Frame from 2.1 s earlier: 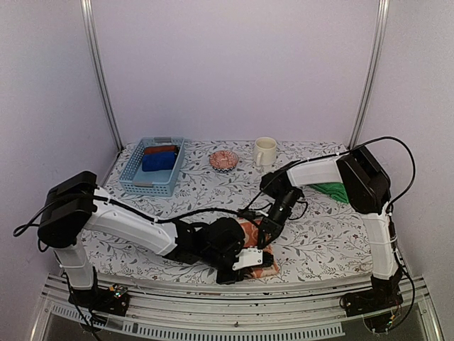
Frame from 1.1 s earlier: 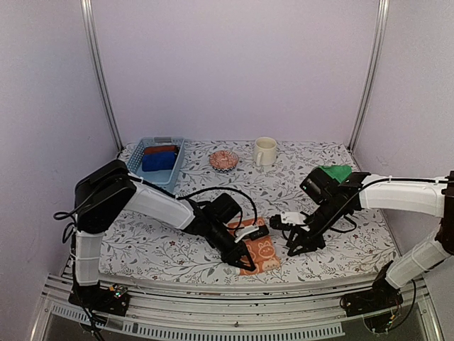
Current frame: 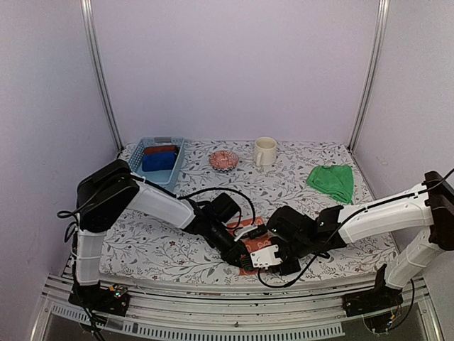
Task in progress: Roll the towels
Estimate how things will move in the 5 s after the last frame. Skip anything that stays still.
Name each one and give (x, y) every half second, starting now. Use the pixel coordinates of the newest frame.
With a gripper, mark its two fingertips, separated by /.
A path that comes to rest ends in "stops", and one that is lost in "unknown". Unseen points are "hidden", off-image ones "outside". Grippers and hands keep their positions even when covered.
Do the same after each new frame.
robot's left gripper: (252, 268)/(252, 268) (251, 268)/(252, 269) (229, 254)/(232, 258) (211, 234)/(217, 243) (243, 253)/(245, 267) (251, 263)/(251, 274) (252, 270)/(252, 272) (253, 269)/(253, 270) (249, 266)/(249, 268) (256, 263)/(256, 264) (258, 262)/(258, 263)
robot's right gripper: (266, 271)/(264, 260) (265, 271)/(262, 261) (264, 277)/(263, 274) (263, 272)/(263, 271) (263, 270)/(263, 270) (263, 270)/(263, 270) (263, 269)/(264, 269) (265, 248)/(266, 247) (263, 247)/(265, 246) (282, 210)/(281, 206) (280, 253)/(277, 241)

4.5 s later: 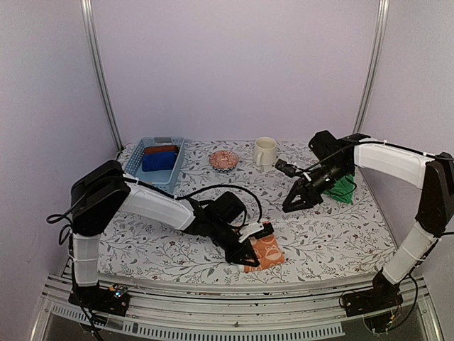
robot's left gripper: (256, 262)/(256, 264) (258, 262)/(258, 263) (258, 262)/(258, 262) (256, 262)/(257, 263) (222, 247)/(229, 255) (223, 249)/(228, 262) (254, 255)/(255, 268) (257, 259)/(257, 263) stops
robot's right gripper: (284, 211)/(283, 207) (278, 254)/(275, 242) (271, 268)/(267, 256) (269, 265)/(266, 257) (264, 269)/(263, 265) (263, 263)/(263, 262) (264, 264)/(264, 263) (268, 260)/(267, 258) (293, 228)/(292, 221) (289, 254)/(287, 241) (276, 260)/(273, 246)

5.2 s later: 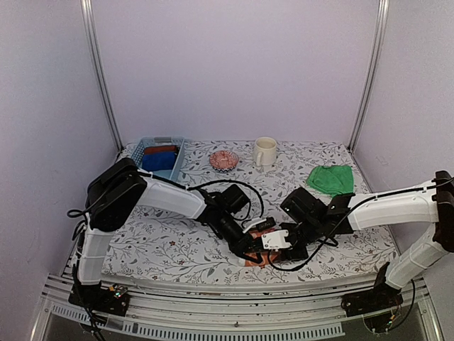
orange patterned towel: (260, 247) (259, 247) (258, 247) (258, 247) (255, 251) (255, 252) (259, 252) (265, 253) (270, 253) stops
robot's left gripper: (258, 260)/(259, 261) (256, 258)/(258, 260) (233, 237)/(239, 245) (224, 220)/(231, 231) (237, 247)/(239, 260) (253, 253)/(254, 267) (256, 258)/(256, 263) (262, 265)/(262, 269) (268, 259)/(269, 261) (269, 257)/(270, 258) (268, 256)/(269, 257)
robot's right gripper: (274, 261)/(271, 247) (269, 261)/(268, 256) (267, 262)/(266, 257) (267, 262)/(266, 259) (264, 266)/(263, 264) (265, 267)/(264, 265) (269, 263)/(267, 258) (288, 220)/(287, 213) (300, 208)/(301, 200) (305, 255)/(304, 243) (285, 263)/(283, 250)

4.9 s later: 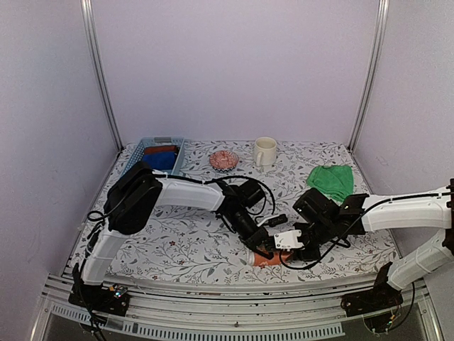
orange patterned towel: (270, 251) (266, 250) (264, 249) (263, 249) (264, 250) (264, 252) (264, 252) (264, 251) (263, 251) (258, 250) (255, 248)
robot's left gripper: (268, 256)/(269, 257) (260, 251)/(264, 254) (225, 231)/(232, 244) (258, 238)/(261, 255) (265, 249)/(265, 257) (267, 255)/(269, 259) (265, 249)/(267, 251) (264, 249)/(266, 250) (263, 249)/(266, 250) (247, 243)/(253, 250) (218, 240)/(225, 252)
robot's right gripper: (287, 260)/(285, 247) (279, 260)/(278, 253) (274, 254)/(274, 250) (275, 253)/(274, 251) (278, 249)/(277, 245) (295, 242)/(295, 231) (288, 258)/(286, 245) (274, 257)/(272, 242) (272, 255)/(270, 239) (267, 253)/(266, 246) (263, 251)/(262, 244)

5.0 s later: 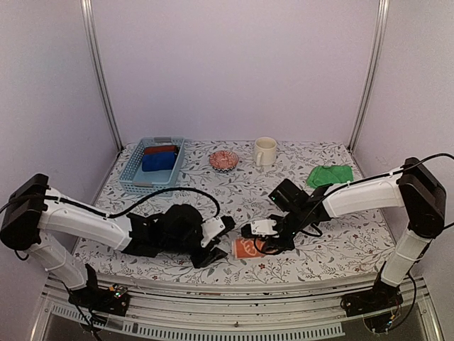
orange patterned towel: (255, 248) (253, 248) (251, 248) (250, 248) (250, 248) (251, 248) (250, 245) (233, 223) (216, 201) (199, 179) (180, 158)
robot's left gripper: (219, 241)/(226, 254) (244, 239)/(248, 252) (253, 236)/(257, 252) (234, 233)/(239, 249) (232, 242)/(238, 253) (239, 234)/(244, 244) (245, 242)/(248, 251) (249, 249)/(250, 252) (240, 244)/(241, 246) (210, 198)/(211, 202) (168, 154)/(169, 157)
robot's right gripper: (263, 251)/(262, 244) (260, 251)/(260, 245) (260, 251)/(260, 244) (260, 252)/(259, 245) (260, 251)/(259, 244) (261, 253)/(260, 245) (262, 253)/(261, 244) (264, 253)/(262, 243) (285, 248)/(283, 232) (291, 240)/(290, 226) (290, 243)/(289, 229)

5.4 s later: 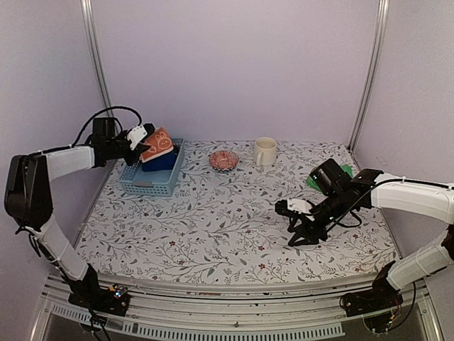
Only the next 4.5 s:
orange patterned towel: (155, 145) (156, 157) (157, 162) (158, 164) (169, 151) (210, 163) (230, 191) (250, 224) (263, 246) (261, 248)
robot's left gripper: (147, 144)/(148, 147) (148, 153)/(149, 157) (152, 162)/(153, 165) (153, 166)/(154, 170) (147, 139)/(148, 143) (201, 161)/(202, 165) (231, 208)/(232, 212) (242, 231)/(242, 235) (256, 246)/(257, 250) (257, 245)/(257, 253)
robot's right gripper: (290, 244)/(289, 230) (289, 249)/(289, 236) (289, 252)/(289, 240) (288, 256)/(287, 245) (287, 256)/(287, 245) (290, 214)/(291, 204) (293, 200)/(295, 188) (291, 204)/(293, 193) (281, 234)/(280, 221) (273, 244)/(273, 241)

